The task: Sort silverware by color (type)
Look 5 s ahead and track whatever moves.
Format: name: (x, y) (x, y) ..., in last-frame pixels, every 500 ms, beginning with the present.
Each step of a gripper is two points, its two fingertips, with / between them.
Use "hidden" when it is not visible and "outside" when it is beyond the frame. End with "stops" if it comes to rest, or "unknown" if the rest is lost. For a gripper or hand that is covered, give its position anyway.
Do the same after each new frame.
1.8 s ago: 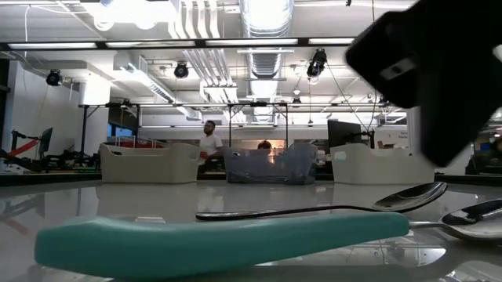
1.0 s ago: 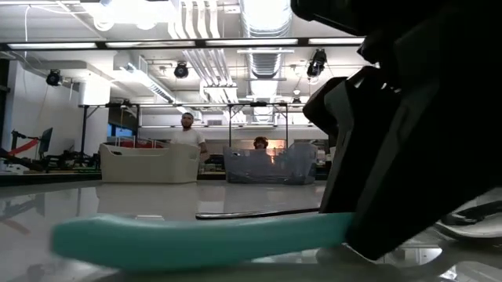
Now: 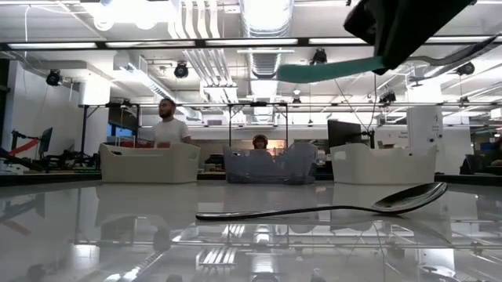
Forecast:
teal-handled spoon: (388, 63) (386, 98) (388, 138) (386, 157) (378, 163) stops
silver metal spoon: (329, 206) (329, 206) (329, 206) (329, 206) (329, 206) (329, 206) (329, 206) (329, 206) (323, 205) (317, 204) (311, 204)
robot's right gripper: (384, 68)/(381, 70) (382, 99)/(381, 99) (383, 139)/(384, 139) (376, 143)/(380, 143) (367, 120)/(369, 123) (382, 50)/(375, 61) (415, 88)/(400, 103) (370, 173)/(352, 177) (328, 204)/(316, 202) (345, 269)/(337, 264) (315, 197)/(315, 197)

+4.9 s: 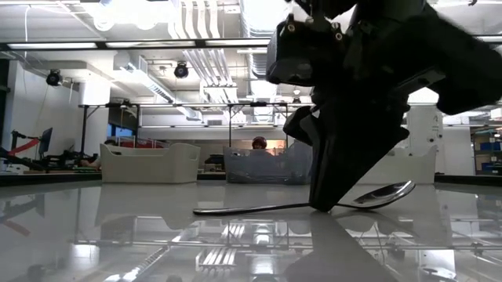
robot's left gripper: outside outside outside outside outside outside outside outside outside outside (181, 128)/(181, 128)
robot's right gripper: (322, 222)/(322, 222) (265, 113)/(265, 113) (273, 131)/(273, 131) (275, 146)/(276, 146) (281, 110)/(284, 113) (289, 84)/(289, 90) (292, 81)/(292, 87) (292, 81)/(292, 86) (292, 81)/(292, 86) (307, 60)/(307, 65) (345, 38)/(343, 46)

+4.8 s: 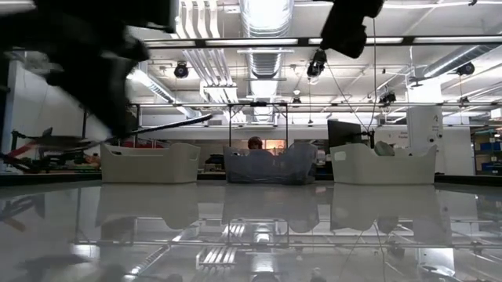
silver metal spoon: (119, 136) (185, 131) (250, 126) hidden hidden hidden hidden hidden hidden hidden hidden
robot's left gripper: (114, 142)/(114, 142) (235, 124)/(235, 124) (267, 116)/(267, 116) (267, 129)/(269, 130) (300, 107)/(304, 106) (328, 32)/(331, 27) (282, 25)/(284, 20) (206, 45)/(208, 42) (155, 117)/(155, 115) (133, 135)/(130, 131) (113, 169)/(112, 164)
robot's right gripper: (320, 39)/(320, 46) (371, 31)/(368, 39) (370, 40)/(366, 47) (395, 82)/(390, 87) (386, 81)/(381, 86) (400, 105)/(395, 109) (407, 130)/(404, 134) (410, 143)/(406, 147) (404, 144)/(401, 147) stops

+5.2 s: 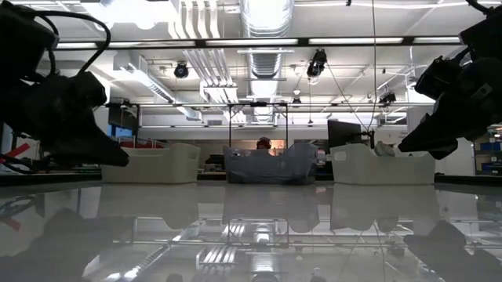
robot's left gripper: (125, 165)/(124, 161) (126, 164)/(125, 161) (131, 138)/(130, 132) (134, 70)/(132, 60) (122, 27)/(118, 16) (115, 16)/(110, 5) (112, 12)/(107, 1) (113, 13)/(108, 2) (115, 16)/(111, 5) (118, 20)/(113, 9) (120, 24)/(116, 13)
robot's right gripper: (404, 145)/(402, 148) (404, 145)/(402, 148) (403, 137)/(400, 140) (398, 87)/(395, 93) (401, 58)/(397, 65) (408, 32)/(403, 40) (408, 34)/(403, 42) (392, 49)/(389, 55) (383, 62)/(382, 68) (377, 78)/(378, 83) (377, 78)/(378, 83)

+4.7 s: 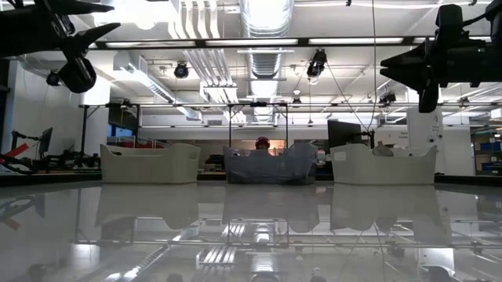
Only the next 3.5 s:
robot's left gripper: (119, 22)/(115, 11) (122, 27)/(118, 16) (124, 33)/(121, 22) (127, 40)/(123, 29) (129, 47)/(126, 36) (131, 54)/(128, 44) (132, 59)/(129, 49) (133, 64)/(131, 54)

